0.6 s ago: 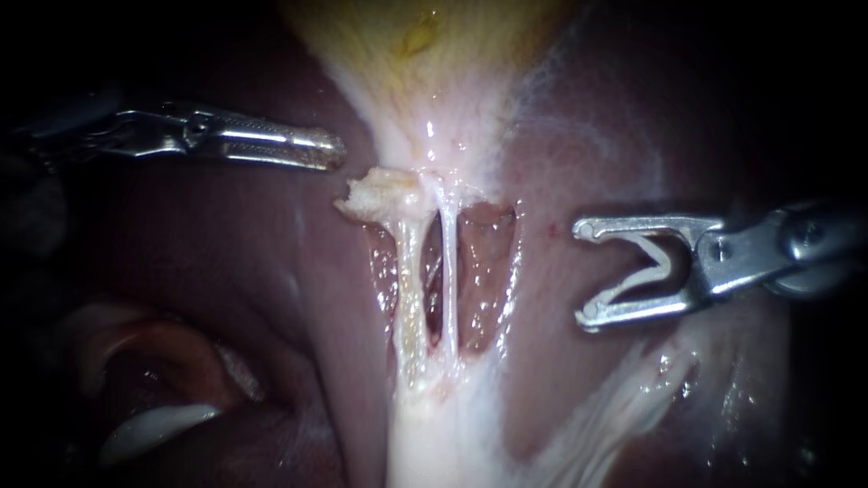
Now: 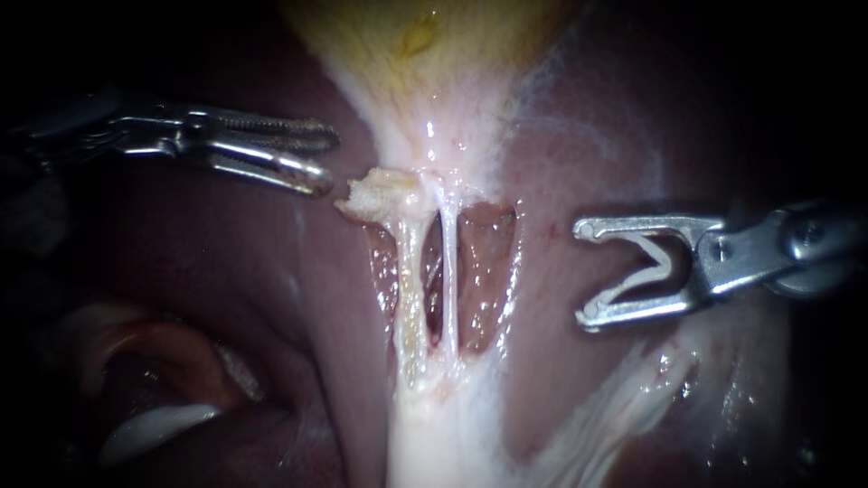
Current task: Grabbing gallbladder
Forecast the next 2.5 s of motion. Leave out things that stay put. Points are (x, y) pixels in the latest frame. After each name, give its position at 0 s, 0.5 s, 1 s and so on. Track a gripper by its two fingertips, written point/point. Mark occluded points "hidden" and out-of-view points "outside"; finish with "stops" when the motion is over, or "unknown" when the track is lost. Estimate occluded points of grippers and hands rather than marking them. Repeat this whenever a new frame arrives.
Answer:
left gripper: (336, 137)/(330, 186) (323, 126)/(304, 217) (348, 140)/(331, 229) (374, 154)/(358, 241) (392, 185)/(384, 229) (384, 204)/(380, 220)

